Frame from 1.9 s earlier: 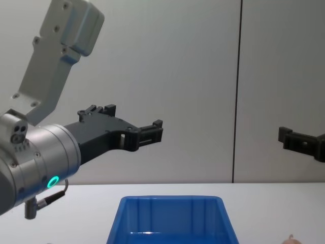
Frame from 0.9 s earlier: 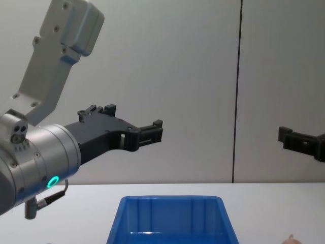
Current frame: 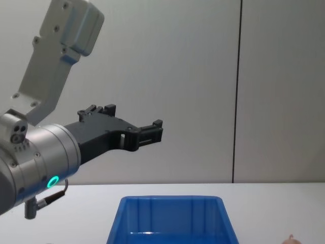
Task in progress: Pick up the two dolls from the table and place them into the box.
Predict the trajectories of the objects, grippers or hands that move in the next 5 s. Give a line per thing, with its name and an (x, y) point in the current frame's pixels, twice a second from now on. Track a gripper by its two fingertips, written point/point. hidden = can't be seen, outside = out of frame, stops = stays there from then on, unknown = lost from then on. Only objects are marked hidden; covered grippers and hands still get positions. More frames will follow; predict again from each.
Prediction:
brown toy lion: hidden hidden hidden hidden hidden hidden hidden (323, 199) (308, 178) (282, 142) (222, 143)
right gripper: outside outside outside outside outside outside outside (324, 214)/(324, 206) (303, 190)/(311, 182) (266, 149)/(288, 142) (209, 149)/(229, 141)

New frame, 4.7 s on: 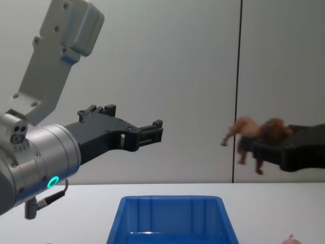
brown toy lion: (259, 138) (197, 146) (184, 163) (177, 224) hidden hidden hidden hidden hidden hidden hidden
right gripper: (245, 144)/(267, 137) (184, 152)/(204, 144) (172, 170)/(190, 161) (164, 189)/(192, 175) (162, 197)/(201, 178) (219, 194)/(257, 178) (280, 207)/(307, 192) (308, 223)/(324, 211) (301, 243)/(324, 235) outside (287, 243)/(310, 243)

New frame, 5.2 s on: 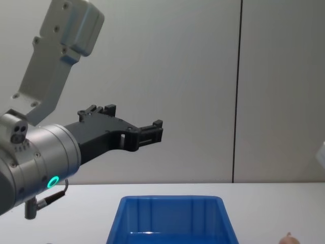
pink toy pig: (290, 241) (289, 228) (284, 208) (255, 170) (209, 187) (185, 242) (182, 241) stops
left gripper: (158, 127)/(111, 111) (158, 127)/(111, 111) (158, 127)/(111, 111) (158, 127)/(111, 111) (158, 127)/(111, 111) (158, 127)/(111, 111) (158, 127)/(111, 111) (148, 134)/(100, 119) (131, 147)/(83, 133) (102, 186)/(53, 176) (87, 216)/(41, 208)
right gripper: (287, 243)/(310, 243) (284, 236)/(306, 232) (276, 221)/(297, 214) (248, 182)/(268, 175) (200, 172)/(224, 166) (158, 182)/(191, 174) (170, 178)/(207, 170) (227, 170)/(257, 165) (295, 167)/(314, 163) outside outside

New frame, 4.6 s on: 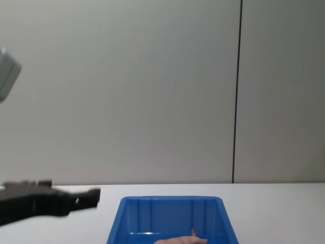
blue rounded toy: (49, 243) hidden hidden (49, 243) (49, 243) hidden hidden (52, 241) (61, 231) (89, 191) (124, 165)
left gripper: (95, 196)/(46, 186) (85, 221)/(40, 214) (75, 242)/(33, 237) (70, 243)/(29, 243) (69, 243)/(32, 243) (64, 243)/(36, 243) (59, 243)/(40, 243) (62, 243)/(43, 243) (70, 237)/(51, 236) (98, 199)/(80, 195) (132, 172)/(115, 167)

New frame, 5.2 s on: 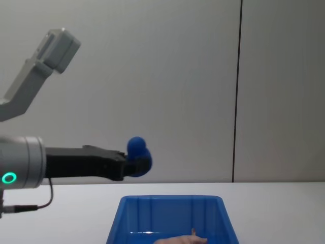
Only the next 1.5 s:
blue rounded toy: (139, 158) (192, 226) (204, 242) (204, 242)
left gripper: (146, 164)/(130, 160) (182, 168)/(160, 158) (185, 162)/(158, 150) (168, 145)/(137, 135)

